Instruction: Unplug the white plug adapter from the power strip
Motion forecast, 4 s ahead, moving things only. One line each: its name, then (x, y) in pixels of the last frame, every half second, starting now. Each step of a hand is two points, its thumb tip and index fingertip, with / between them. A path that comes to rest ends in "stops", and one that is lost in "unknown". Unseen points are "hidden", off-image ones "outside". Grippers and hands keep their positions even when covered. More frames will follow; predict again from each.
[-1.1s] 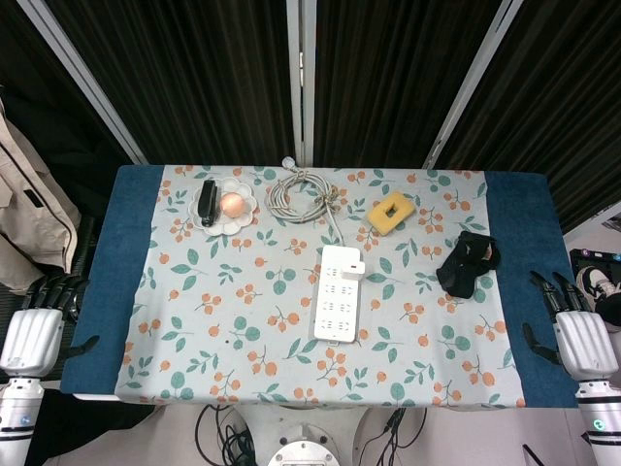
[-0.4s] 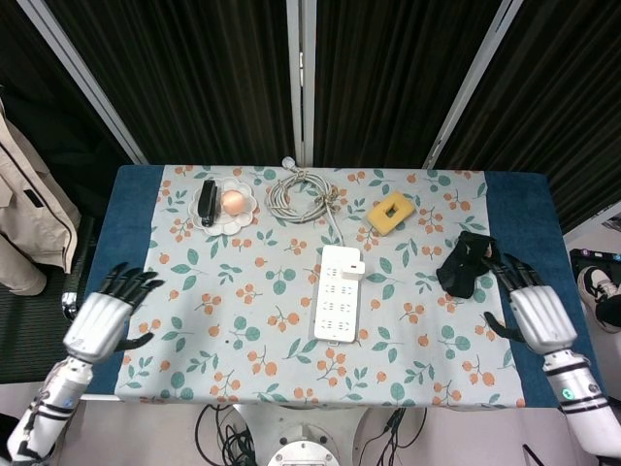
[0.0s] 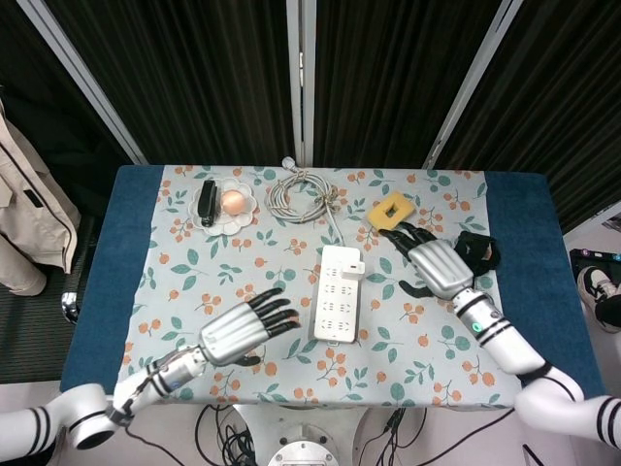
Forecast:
white plug adapter: (353, 270) (353, 270) (353, 270) (354, 270) (357, 269) (361, 269) (370, 270) (390, 284) (398, 296)
left robot hand: (260, 359)/(300, 324) (299, 362)/(343, 332) (304, 365)/(343, 336) (307, 364)/(345, 334) (308, 364)/(345, 333) (309, 362)/(343, 329) (306, 357)/(340, 322) (274, 331)/(305, 290) (164, 305)/(169, 252)
right robot hand: (400, 282)/(379, 231) (362, 279)/(339, 234) (354, 284)/(330, 244) (351, 281)/(338, 263) (353, 278)/(343, 267) (356, 277)/(347, 268) (366, 277)/(358, 269) (389, 286)/(375, 259) (443, 294)/(429, 241)

